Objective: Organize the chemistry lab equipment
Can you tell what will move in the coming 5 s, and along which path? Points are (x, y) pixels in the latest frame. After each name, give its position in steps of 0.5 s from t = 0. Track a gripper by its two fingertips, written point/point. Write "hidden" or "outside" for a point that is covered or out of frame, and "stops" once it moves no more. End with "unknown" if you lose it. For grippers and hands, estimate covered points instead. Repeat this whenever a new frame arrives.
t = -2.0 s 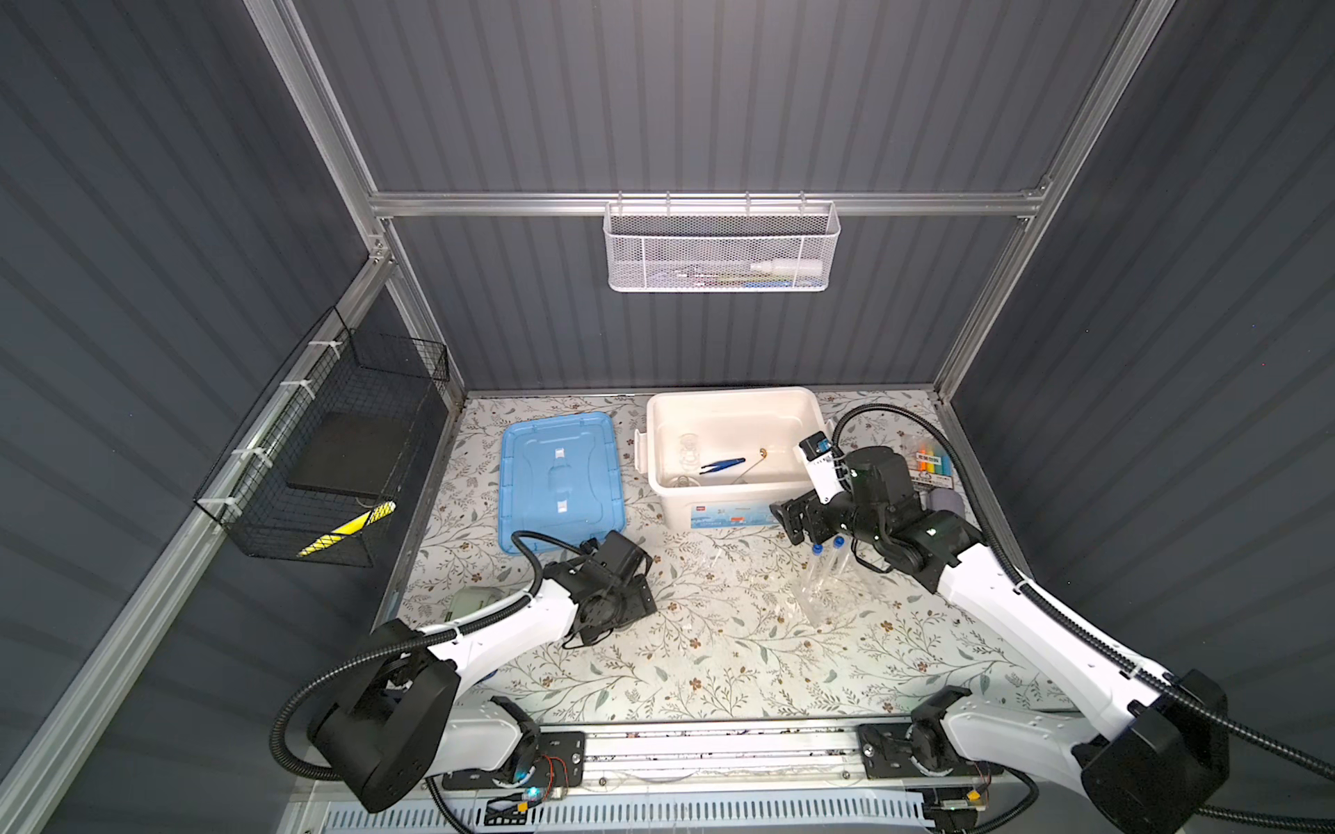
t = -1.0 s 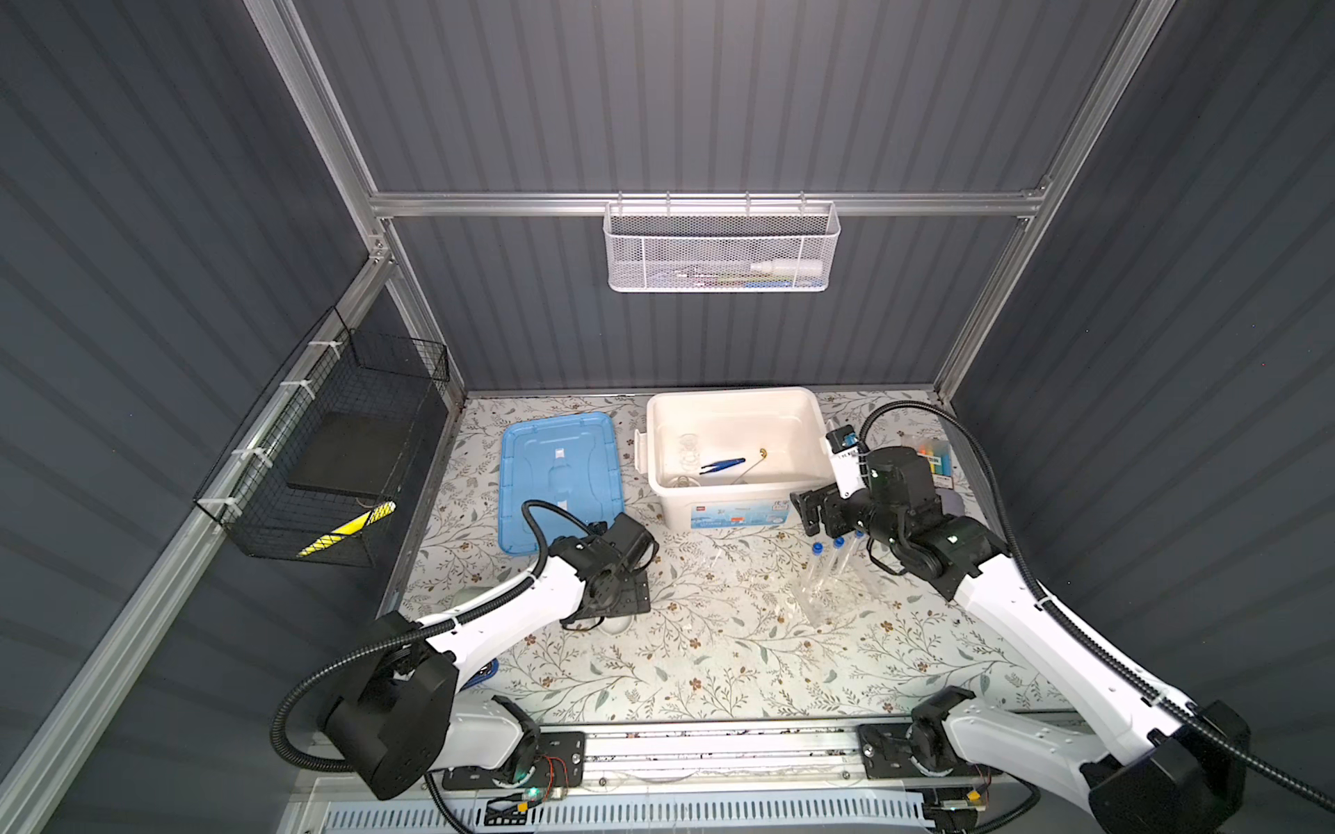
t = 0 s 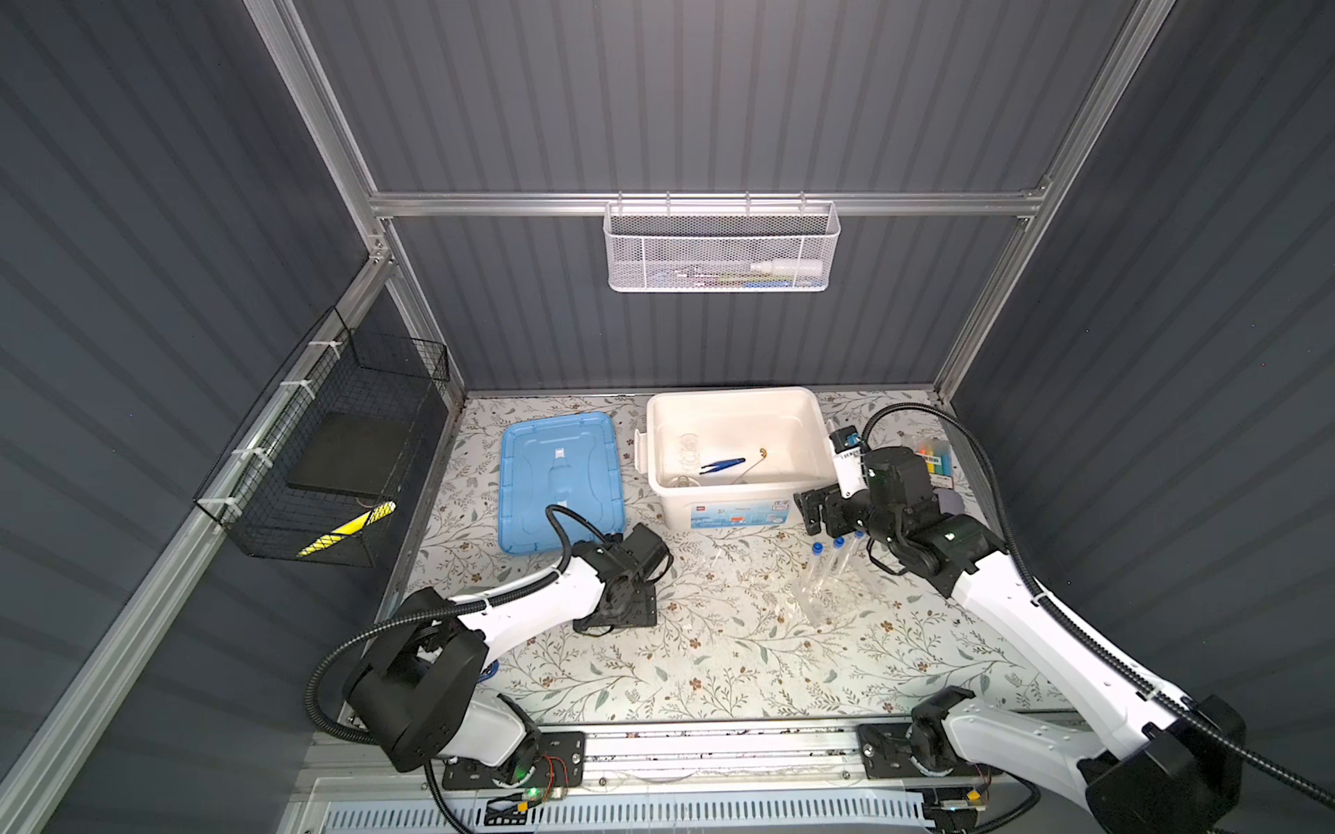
robot's left gripper: (594, 618)/(642, 615) (596, 623)/(638, 621) (598, 624)/(635, 622) (613, 596)/(650, 593) (650, 516)/(688, 514) (713, 455)/(749, 456) (763, 451)/(795, 455) (763, 472)/(792, 474) (759, 485)/(787, 486) (756, 489)/(786, 490) (751, 479)/(794, 480)
robot's right gripper: (796, 497)/(848, 480) (797, 497)/(848, 481) (797, 497)/(848, 481) (806, 494)/(858, 481) (827, 484)/(880, 477) (835, 479)/(884, 477) (835, 475)/(881, 477) (828, 473)/(870, 477) (824, 477)/(863, 481) (821, 478)/(860, 483) (816, 473)/(850, 479)

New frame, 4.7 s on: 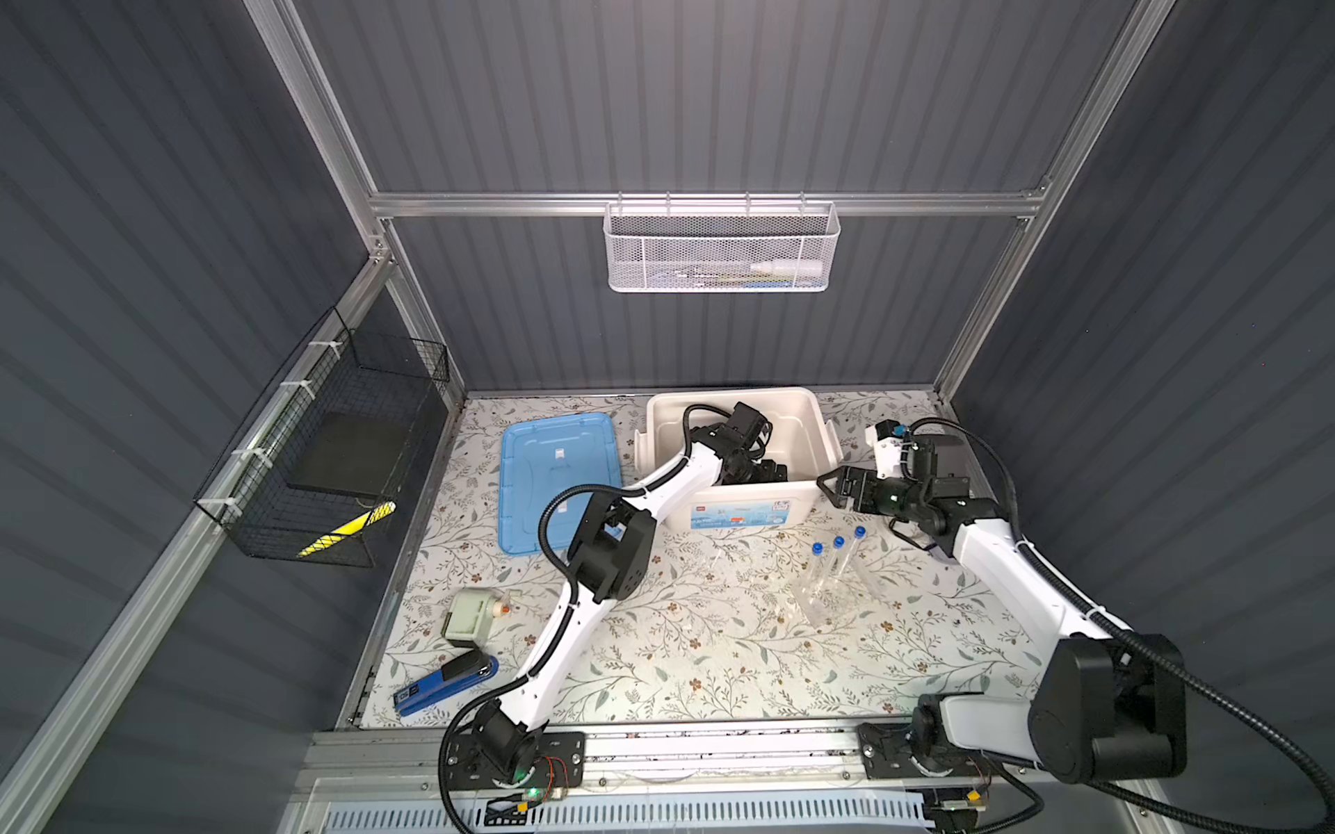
blue plastic lid: (561, 482) (561, 482) (561, 482) (561, 482) (561, 482) (567, 482) (583, 482) (586, 482) (586, 482) (584, 471) (570, 438)
robot's left gripper: (753, 491)/(788, 492) (751, 453)/(795, 457) (632, 429)/(682, 423) (511, 484)/(555, 463) (485, 519)/(519, 500) (497, 503)/(515, 495) (530, 515)/(540, 511) (531, 520)/(539, 516) (535, 518)/(536, 518) (529, 502)/(530, 501) (510, 475)/(511, 474)
robot's right gripper: (819, 481)/(856, 486) (812, 470)/(843, 478) (801, 467)/(829, 474) (803, 466)/(832, 473) (805, 467)/(836, 474) (807, 469)/(839, 475) (808, 470)/(840, 476) (810, 470)/(844, 476) (811, 469)/(844, 473) (803, 471)/(837, 473) (777, 462)/(811, 458)

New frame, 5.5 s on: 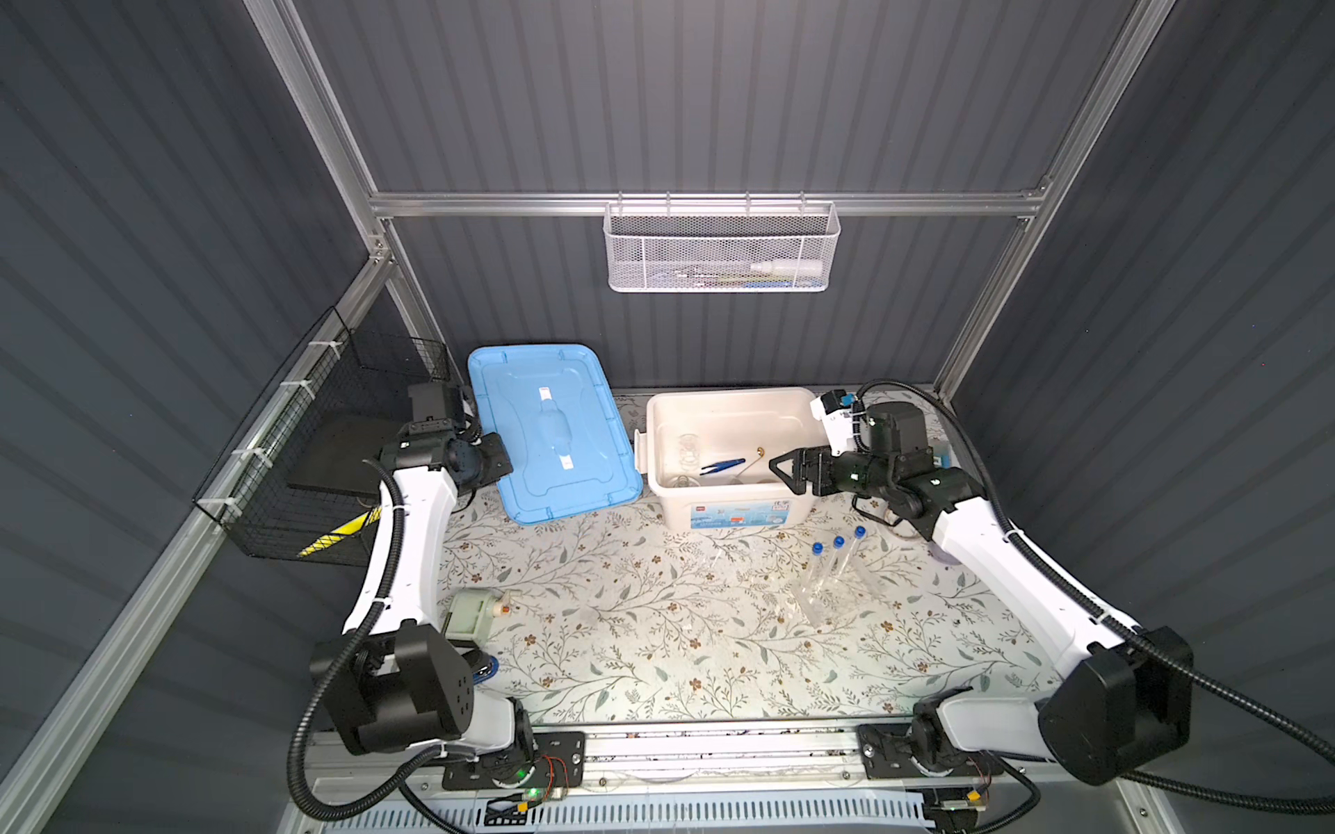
blue plastic lid: (553, 432) (540, 416) (553, 399) (588, 385) (622, 390) (638, 395) (642, 396) (653, 399) (665, 402) (674, 404) (674, 408)
robot's left gripper: (491, 468)/(492, 467) (477, 462)/(479, 461) (489, 445)/(490, 445) (521, 439)/(522, 439) (563, 440)/(564, 440) (565, 441)/(566, 440) (569, 437)/(570, 437) (595, 443)/(596, 442) (599, 443)/(600, 443) (609, 445)/(610, 445) (608, 445)/(614, 443)
robot's right gripper: (770, 465)/(803, 460) (758, 460)/(790, 453) (732, 448)/(759, 442) (713, 433)/(733, 429) (706, 420)/(720, 419) (731, 416)/(747, 418) (722, 420)/(733, 425) (697, 431)/(704, 435) (706, 421)/(713, 424) stops

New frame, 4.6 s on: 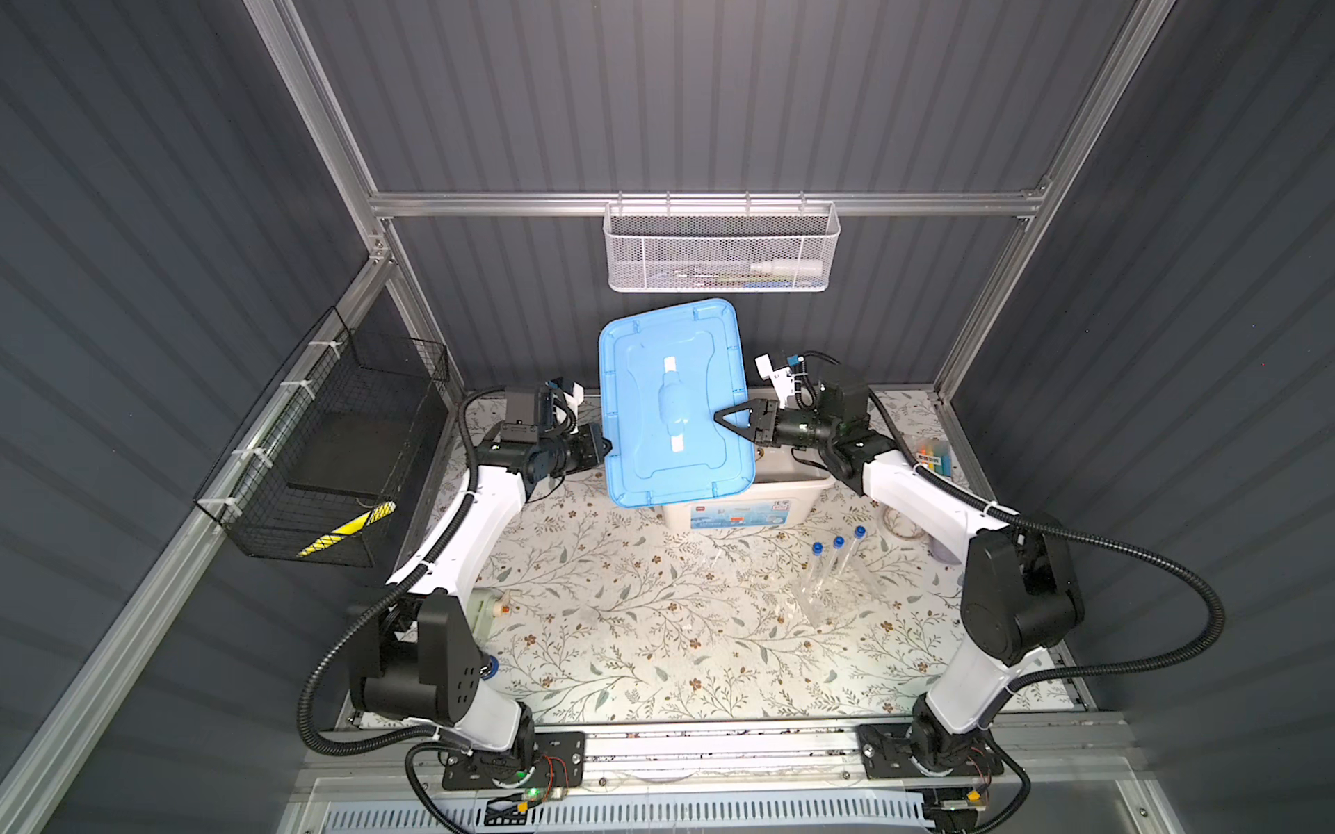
blue plastic lid: (676, 404) (674, 409) (688, 402) (741, 364) (772, 349) (774, 349) (762, 361) (751, 373) (749, 389) (747, 405) (745, 421)
robot's left gripper: (610, 446)/(610, 445) (607, 444)/(616, 442) (583, 440)/(624, 430) (569, 435)/(616, 424) (581, 432)/(623, 419) (600, 420)/(635, 402) (607, 401)/(636, 379) (613, 353)/(634, 327) (642, 376)/(662, 349) (659, 394)/(679, 368) (664, 418)/(675, 402)
robot's right gripper: (713, 417)/(718, 420) (715, 421)/(718, 423) (730, 416)/(734, 417) (779, 391)/(785, 391) (821, 373)/(829, 370) (811, 382)/(821, 376) (800, 391)/(808, 383) (796, 408)/(801, 400) (781, 421)/(785, 413) (768, 431)/(773, 422) (766, 453)/(773, 435)

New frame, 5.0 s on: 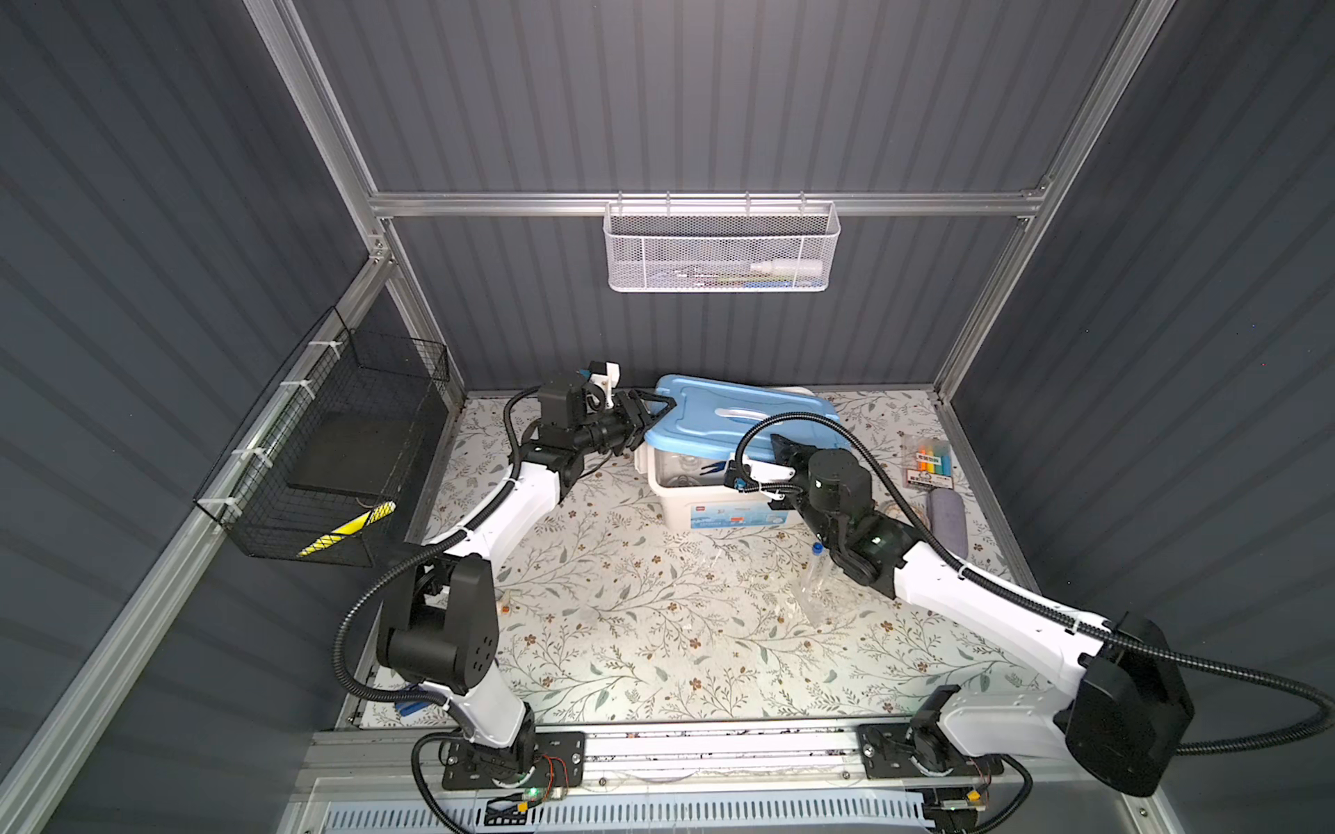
blue plastic lid: (745, 421) (745, 428) (749, 433) (754, 432) (758, 437) (762, 441) (763, 442) (763, 442) (757, 442) (745, 438) (741, 438)
robot's left gripper: (664, 418)/(675, 402) (663, 427)/(674, 412) (661, 432)/(669, 422) (662, 433)/(666, 427) (658, 437)/(664, 430) (647, 434)/(662, 422) (634, 441)/(665, 423) (624, 447)/(662, 428) stops
robot's right gripper: (766, 453)/(773, 435) (766, 480)/(780, 445) (763, 490)/(780, 451) (755, 493)/(772, 453) (746, 498)/(762, 459) (747, 466)/(779, 426) (838, 412)/(885, 410) (833, 439)/(868, 449) (820, 444)/(847, 455) (805, 426)/(830, 439) (798, 427)/(826, 438)

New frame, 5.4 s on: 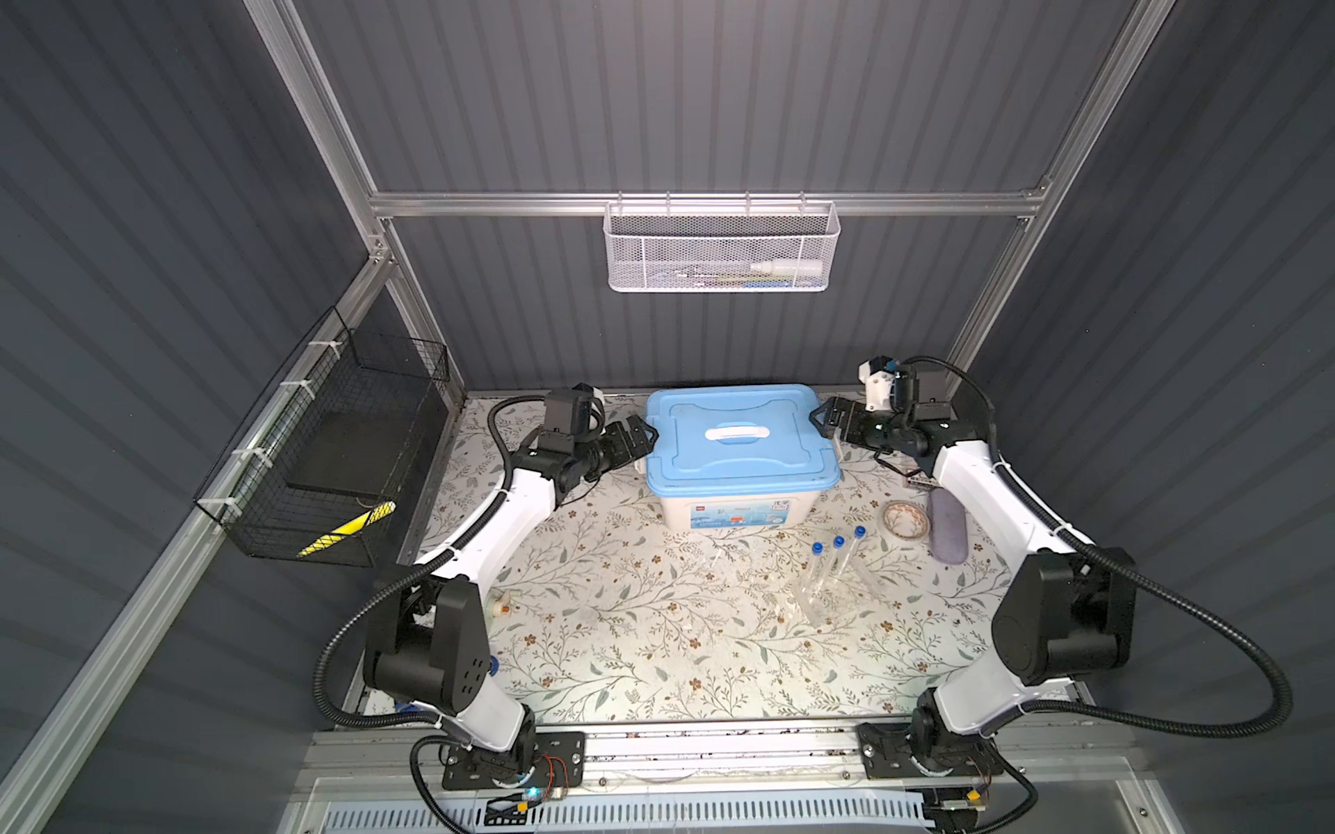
robot's left gripper: (618, 455)/(658, 434) (631, 462)/(667, 443) (644, 467)/(675, 445) (647, 464)/(676, 441) (644, 460)/(672, 438) (643, 452)/(670, 431) (645, 450)/(671, 430) (646, 444)/(673, 425) (664, 443)/(691, 426) (649, 445)/(685, 427) (644, 450)/(681, 432)
robot's right gripper: (811, 417)/(850, 428) (820, 432)/(854, 449) (811, 432)/(836, 453) (812, 427)/(834, 449) (811, 427)/(834, 447) (808, 427)/(833, 445) (804, 428)/(832, 444) (802, 425)/(832, 439) (789, 424)/(820, 436) (820, 412)/(857, 425) (812, 432)/(844, 447)

